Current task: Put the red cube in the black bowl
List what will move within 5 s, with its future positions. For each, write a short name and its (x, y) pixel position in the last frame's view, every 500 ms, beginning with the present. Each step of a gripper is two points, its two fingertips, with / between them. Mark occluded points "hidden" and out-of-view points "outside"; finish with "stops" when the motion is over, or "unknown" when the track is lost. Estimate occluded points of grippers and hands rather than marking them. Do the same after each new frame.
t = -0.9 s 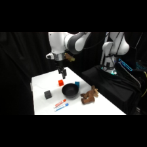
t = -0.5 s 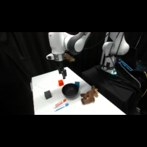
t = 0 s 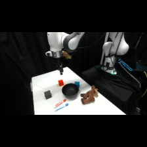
red cube: (61, 83) (61, 83) (61, 83) (61, 83) (61, 83) (61, 83) (61, 83) (60, 82) (60, 79) (61, 76) (64, 77)
gripper: (59, 70)/(62, 74) (57, 68)/(59, 72) (58, 70)/(59, 74) (59, 74)/(61, 77) (59, 77)/(61, 81) (59, 80)/(61, 84) (60, 82)/(61, 86) (60, 82)/(61, 85) (60, 79)/(61, 82) (60, 75)/(62, 77) (63, 77)/(65, 80)

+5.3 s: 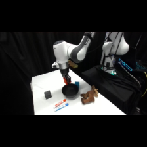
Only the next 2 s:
red cube: (67, 80) (70, 85) (71, 90) (71, 92) (70, 92)
gripper: (66, 81)/(68, 83) (68, 85)/(71, 88) (69, 87)/(74, 92) (69, 86)/(74, 91) (70, 78)/(75, 83)

